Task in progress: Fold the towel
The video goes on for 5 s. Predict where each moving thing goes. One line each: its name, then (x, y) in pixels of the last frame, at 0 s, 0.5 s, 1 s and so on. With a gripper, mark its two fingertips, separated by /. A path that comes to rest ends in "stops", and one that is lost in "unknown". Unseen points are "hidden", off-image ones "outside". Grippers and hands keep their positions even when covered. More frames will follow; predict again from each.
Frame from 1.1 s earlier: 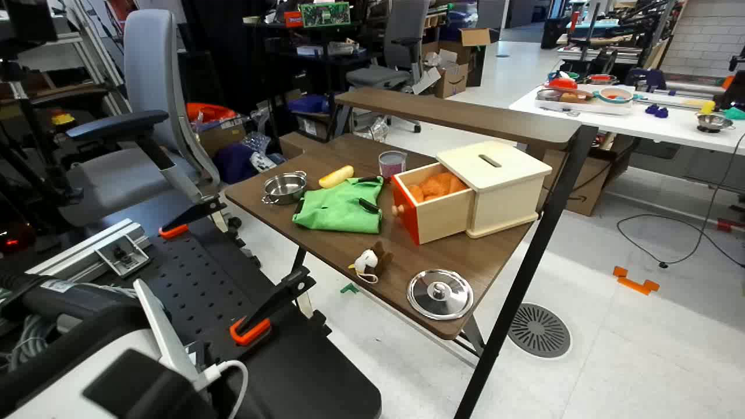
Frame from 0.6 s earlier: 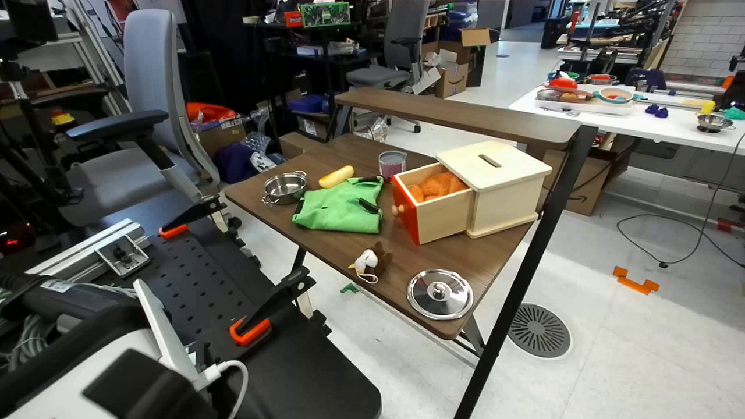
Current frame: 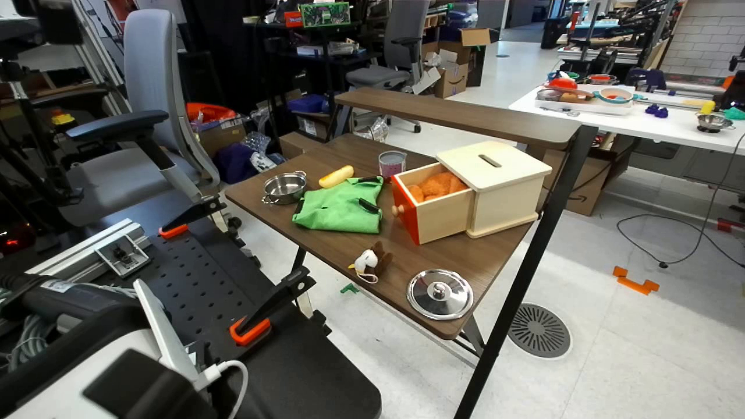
green towel: (341, 206) (341, 206) (341, 206) (341, 206) (341, 206) (341, 206) (341, 206) (341, 206) (343, 204) (348, 194) (346, 183)
gripper: (62, 41)/(35, 17) (176, 87)/(153, 69) (262, 129)/(244, 110) (339, 148)/(325, 127) (354, 165)/(347, 145) (362, 175)/(357, 156) (373, 185)/(369, 166) (375, 184)/(373, 174) (375, 179)/(375, 178) (373, 150)/(372, 149) (351, 137)/(351, 136)

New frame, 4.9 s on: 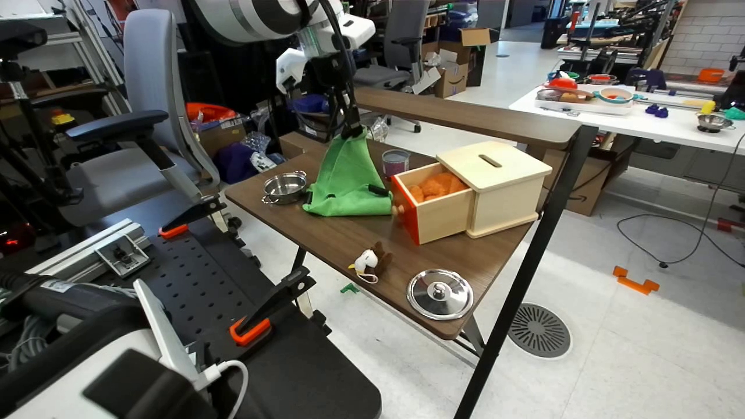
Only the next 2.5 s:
green towel: (348, 180) (342, 191) (331, 221) (329, 229) (327, 236) (326, 241)
gripper: (359, 135)/(358, 134) (331, 159)/(331, 159) (310, 212)/(310, 211) (297, 239)/(297, 238) (297, 256)/(296, 241) (298, 251)/(296, 226)

